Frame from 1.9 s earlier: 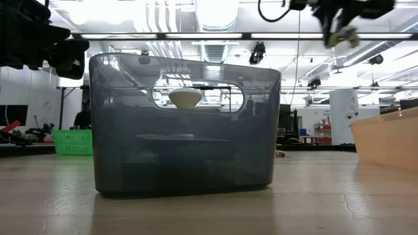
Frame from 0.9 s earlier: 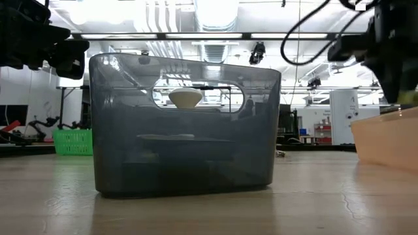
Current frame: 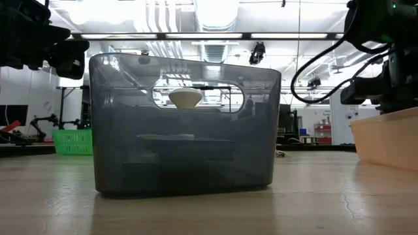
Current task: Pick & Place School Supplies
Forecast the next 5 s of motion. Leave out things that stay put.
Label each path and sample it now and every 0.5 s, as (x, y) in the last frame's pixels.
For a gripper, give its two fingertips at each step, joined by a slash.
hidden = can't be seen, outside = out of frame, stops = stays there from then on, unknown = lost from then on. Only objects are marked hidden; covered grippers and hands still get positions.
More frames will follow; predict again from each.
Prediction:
olive green item with metal clasp: (276, 153) (276, 153) (276, 153) (276, 153) (276, 153) (276, 153) (276, 153) (276, 153) (276, 153) (276, 153) (270, 121)
robot's right gripper: outside (417, 149)/outside (364, 106)/(379, 111) (311, 62)/(327, 73) (278, 66)/(291, 74) (266, 113)/(280, 117) (260, 135)/(274, 137) (262, 149)/(277, 150) (266, 151)/(275, 151) (269, 151)/(272, 151) (266, 123)/(269, 124)

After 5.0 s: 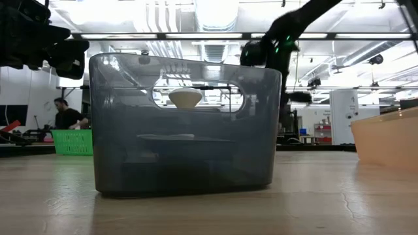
olive green item with metal clasp: (270, 121) (273, 56) (312, 28) (355, 24) (400, 37) (413, 82) hidden hidden hidden hidden hidden
robot's right gripper: (266, 123)/(269, 124) (275, 62)/(278, 64) (303, 31)/(307, 34) (349, 25)/(354, 28) (413, 47)/outside outside outside outside outside outside (400, 56)/outside

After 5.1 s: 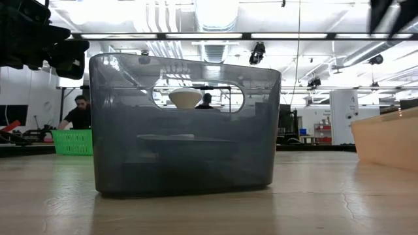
robot's right gripper: (373, 39)/(389, 43) outside outside outside outside (249, 11)/(250, 16) (241, 43)/(242, 48) (258, 65)/(259, 69) (273, 79)/(275, 85) (287, 79)/(289, 87) (280, 73)/(280, 83)

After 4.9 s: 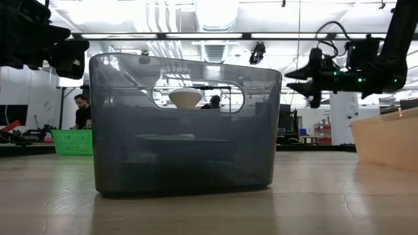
robot's right gripper: (286, 75)/(287, 83) (282, 64)/(281, 74) (298, 43)/(293, 56) (304, 35)/(298, 50) (314, 36)/(311, 50) (330, 38)/(327, 49) (337, 30)/(334, 41) (342, 19)/(336, 31) stops

